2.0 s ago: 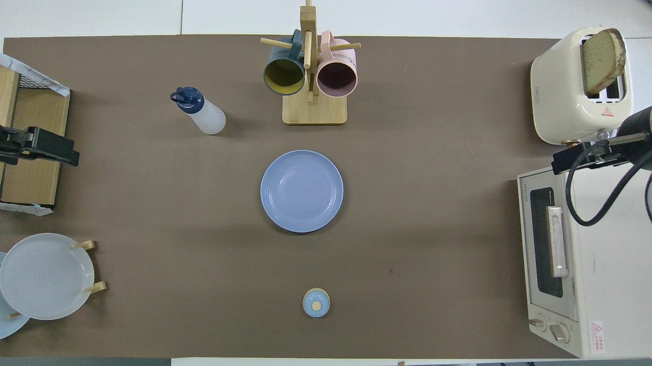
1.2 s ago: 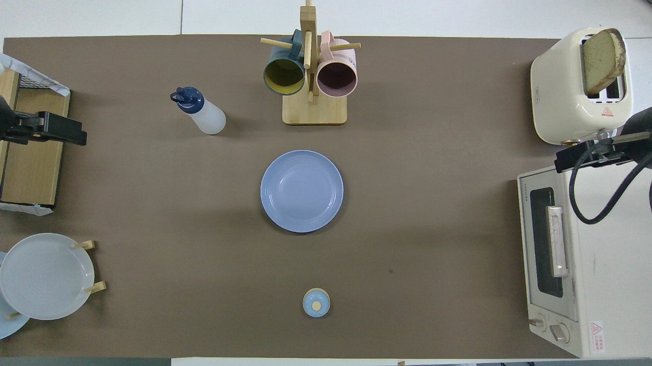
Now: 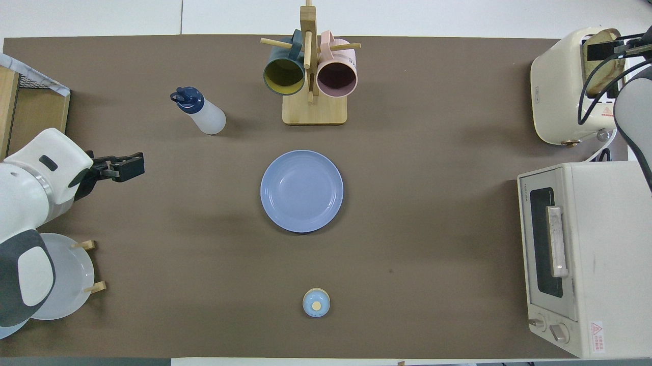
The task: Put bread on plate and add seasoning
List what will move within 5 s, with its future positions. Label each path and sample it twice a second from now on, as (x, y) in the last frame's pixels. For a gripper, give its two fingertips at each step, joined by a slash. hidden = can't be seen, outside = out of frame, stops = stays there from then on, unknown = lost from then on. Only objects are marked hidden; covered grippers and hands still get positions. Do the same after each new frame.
slice of bread: (603, 62) (603, 62) (605, 62) (613, 56) (581, 53) (470, 94) (384, 158) (307, 178) (295, 188) (299, 191) (307, 191)
robot's left gripper: (136, 155)/(89, 154) (164, 162)/(120, 160) (184, 162)/(143, 158) (199, 152)/(160, 150) (203, 145)/(165, 145) (206, 137)/(170, 137) (213, 132)/(178, 132) (213, 126)/(177, 127) (218, 125)/(183, 125) (219, 113)/(183, 115) (214, 105)/(179, 108)
robot's right gripper: (646, 38)/(592, 49) (641, 39)/(590, 51) (625, 52)/(604, 58) (632, 48)/(626, 51) (619, 27)/(615, 30) (475, 85)/(471, 89) (393, 151)/(389, 152) (313, 177)/(309, 176) (306, 185)/(303, 185) (310, 193)/(307, 193) (325, 193)/(322, 192)

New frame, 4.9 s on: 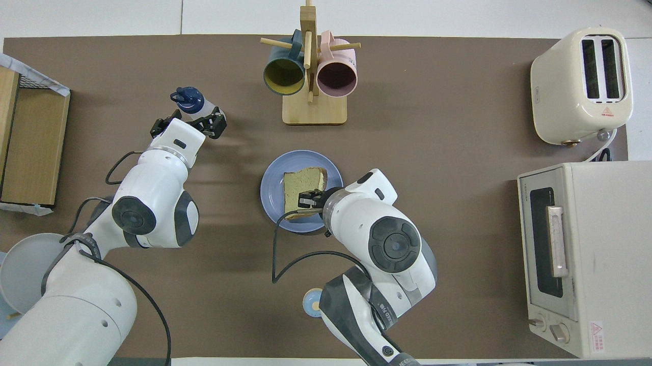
slice of bread: (305, 192) (315, 188) (320, 190) stops
seasoning bottle with blue cap: (201, 112) (201, 111) (200, 108) (200, 108) (198, 107) (195, 104) (190, 99) (176, 98) (156, 106) (171, 147) (196, 177)
robot's left gripper: (215, 108)/(180, 111) (213, 102)/(177, 104) (218, 101)/(182, 101) (219, 101)/(182, 101) (214, 100)/(188, 100) (206, 97)/(190, 97) (204, 92)/(187, 91) (195, 99)/(177, 97) (169, 110)/(150, 101) (182, 160)/(168, 144) (204, 191)/(195, 172)
robot's right gripper: (321, 194)/(318, 194) (335, 188)/(332, 188) (340, 192)/(337, 192) (351, 193)/(327, 190) (377, 180)/(336, 175) (489, 147)/(443, 148) (564, 171)/(510, 172) (595, 175)/(539, 176) (599, 176)/(542, 178) (567, 177)/(515, 178) (464, 172)/(413, 160)

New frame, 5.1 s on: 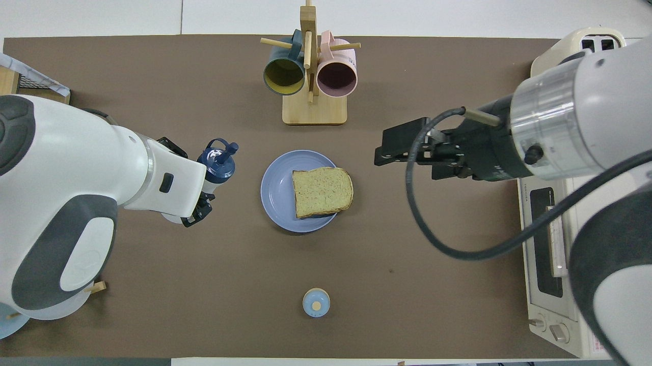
seasoning bottle with blue cap: (202, 182) (210, 192) (214, 200) (214, 204) stops
robot's left gripper: (208, 195)/(198, 176) (216, 207)/(210, 186) (216, 214)/(213, 192) (216, 220)/(214, 198) (218, 223)/(216, 201) stops
robot's right gripper: (435, 171)/(383, 158) (361, 174)/(309, 164) (312, 191)/(259, 184) (285, 194)/(243, 187) (276, 181)/(244, 174) (274, 178)/(245, 171) (274, 182)/(246, 176) (266, 193)/(238, 187) (264, 192)/(242, 187) (259, 189)/(250, 187) (258, 186)/(256, 186)

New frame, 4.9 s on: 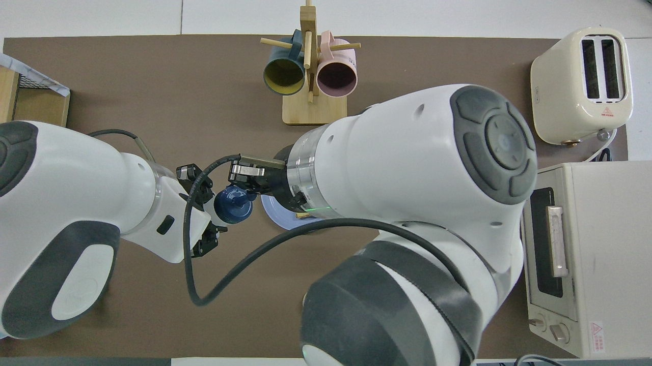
seasoning bottle with blue cap: (216, 208) (217, 208) (217, 208) (219, 210) (218, 209) (229, 205) (237, 201) (240, 195) (241, 188) (240, 180) (238, 172)
robot's left gripper: (221, 227)/(218, 205) (222, 227)/(220, 205) (223, 228)/(220, 206) (224, 229)/(222, 207) (219, 226)/(216, 204) (225, 221)/(223, 200) (239, 213)/(237, 193) (233, 204)/(233, 185) (231, 197)/(231, 178) (227, 187)/(229, 169) (219, 173)/(222, 155)
robot's right gripper: (257, 187)/(255, 186) (269, 168)/(267, 167) (283, 171)/(266, 164) (361, 168)/(308, 157) (532, 141)/(477, 137) (590, 170)/(534, 171) (613, 170)/(557, 173) (632, 169)/(574, 172) (644, 172)/(586, 175) (646, 173)/(588, 177) (640, 174)/(582, 178)

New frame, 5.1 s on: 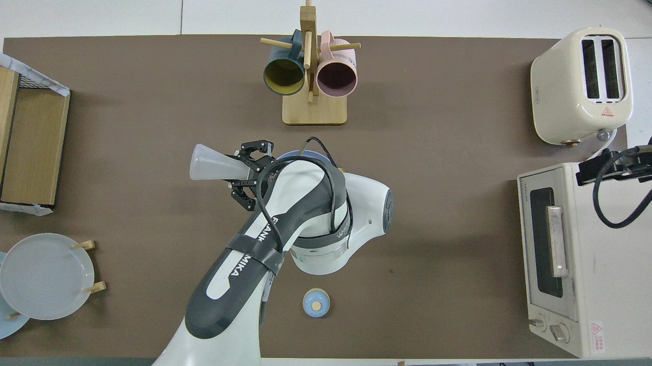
seasoning bottle with blue cap: (237, 171) (240, 174) (239, 163) (239, 158) (264, 184) (256, 181) (224, 152) (246, 165) (276, 193) (243, 168) (229, 155)
robot's left gripper: (222, 175)/(225, 156) (224, 175)/(230, 158) (224, 162)/(231, 145) (218, 154)/(226, 136) (251, 185)/(259, 168) (245, 185)/(253, 167) (207, 151)/(213, 132) (232, 164)/(240, 146) (264, 195)/(273, 178) (230, 170)/(237, 152) (210, 153)/(217, 134)

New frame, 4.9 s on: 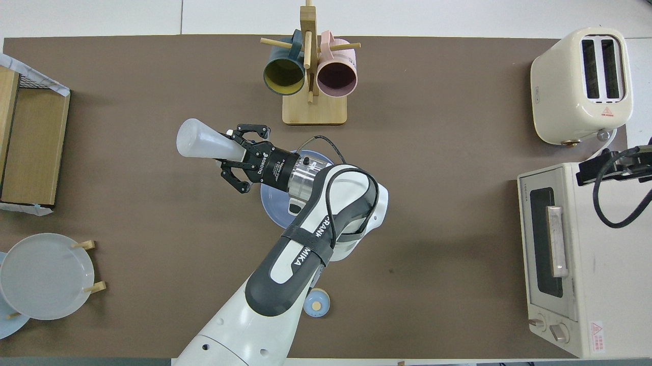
seasoning bottle with blue cap: (223, 150) (247, 172) (258, 195) (250, 208) (228, 202) (193, 181) (162, 152) (145, 124) (131, 104) (146, 99) (165, 102)
robot's left gripper: (207, 152)/(213, 133) (234, 171)/(240, 153) (252, 200)/(255, 182) (246, 213)/(244, 196) (205, 211)/(195, 192) (179, 198)/(163, 180) (162, 165)/(141, 150) (157, 131)/(134, 121) (148, 105)/(125, 101) (162, 94)/(141, 93) (185, 96)/(166, 95)

